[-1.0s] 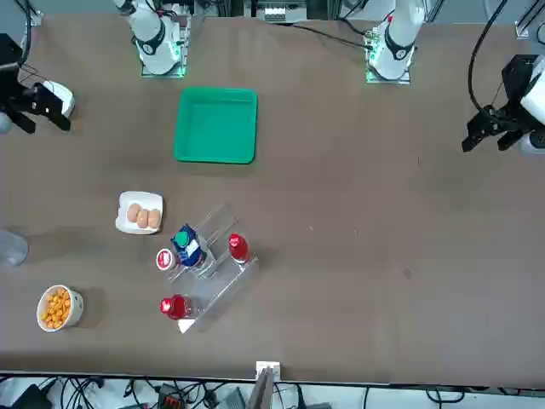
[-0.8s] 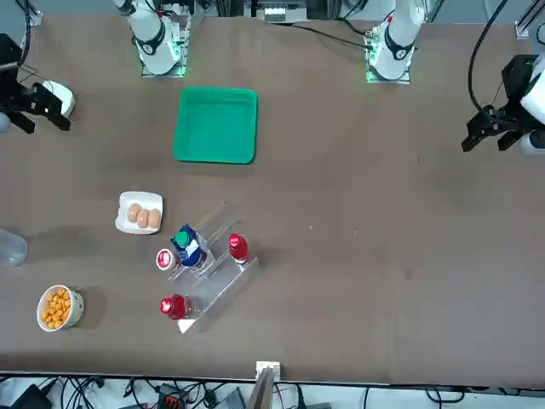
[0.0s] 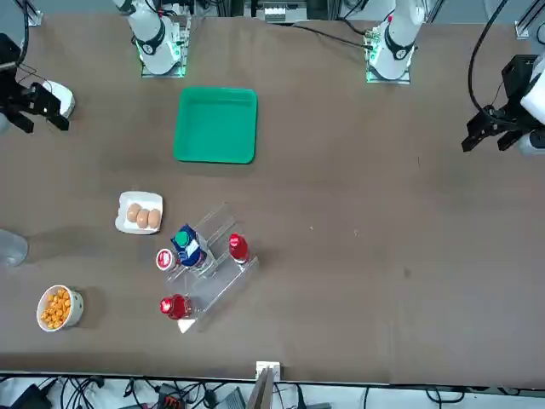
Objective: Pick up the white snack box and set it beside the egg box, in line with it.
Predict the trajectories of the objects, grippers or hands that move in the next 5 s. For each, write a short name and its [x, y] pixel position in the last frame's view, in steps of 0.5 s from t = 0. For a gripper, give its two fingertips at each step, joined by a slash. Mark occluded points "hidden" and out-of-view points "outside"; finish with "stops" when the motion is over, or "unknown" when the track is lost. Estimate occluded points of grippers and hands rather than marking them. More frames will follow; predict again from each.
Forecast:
white snack box: [54, 101] [54, 101] [54, 101] [54, 101] [54, 101] [54, 101] [54, 101] [54, 97] [50, 108] [41, 135] [55, 191]
left gripper: [66, 130]/[31, 132] [69, 101]/[35, 102] [38, 77]/[19, 78] [50, 92]/[34, 94] [62, 102]/[49, 101] [70, 112]/[59, 105] [75, 117]/[62, 107] [72, 112]/[60, 104] [66, 120]/[55, 111] [59, 142]/[48, 130] [76, 193]/[70, 179]

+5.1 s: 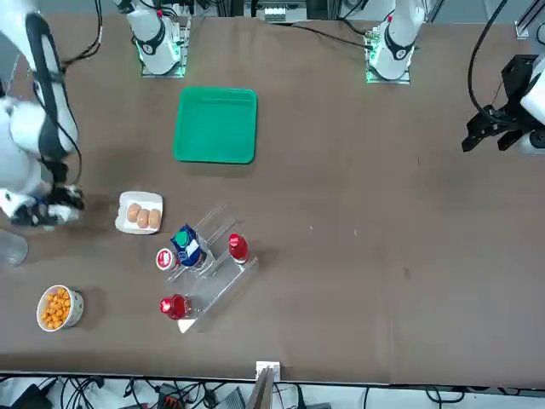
white snack box: [60, 207] [76, 214] [78, 208] [79, 206] [79, 210] stops
left gripper: [82, 208]/[77, 193] [95, 217]/[89, 204] [98, 210]/[91, 198] [99, 210]/[92, 197] [100, 214]/[93, 200] [100, 214]/[93, 199] [100, 215]/[94, 198] [96, 204]/[85, 189] [90, 181]/[68, 173] [83, 159]/[51, 158] [80, 147]/[43, 150]

